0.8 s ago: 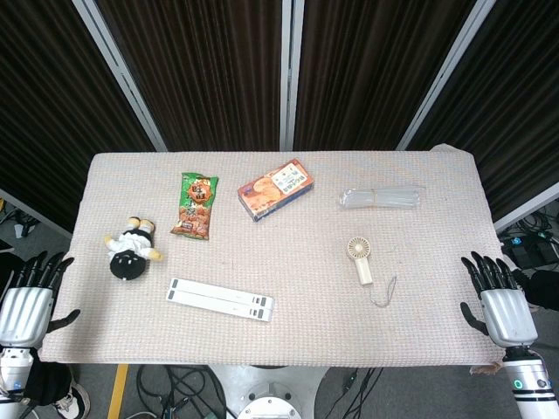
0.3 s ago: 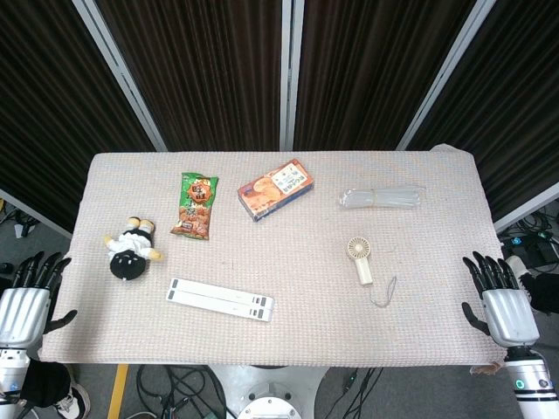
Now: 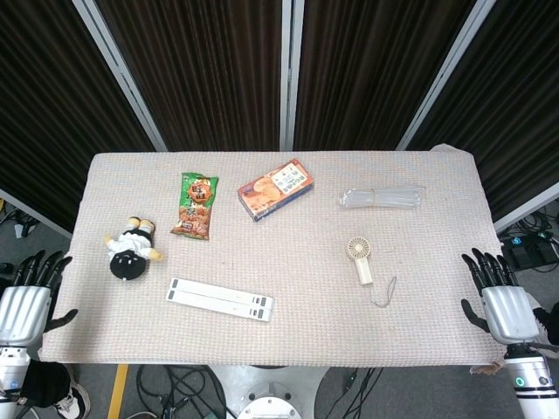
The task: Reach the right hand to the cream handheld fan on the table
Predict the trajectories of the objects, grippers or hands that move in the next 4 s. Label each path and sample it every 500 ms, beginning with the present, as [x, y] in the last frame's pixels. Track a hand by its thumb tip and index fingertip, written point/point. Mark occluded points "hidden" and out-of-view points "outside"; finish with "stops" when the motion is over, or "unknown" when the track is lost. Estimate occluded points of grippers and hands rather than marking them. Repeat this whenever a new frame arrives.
right robot hand: [463, 301]/[463, 256] [459, 298]/[438, 258] [435, 300]/[413, 264] [413, 300]/[390, 267] [395, 297]/[374, 266] [384, 292]/[363, 261] [384, 292]/[364, 260] [393, 288]/[373, 256] [425, 286]/[406, 246]

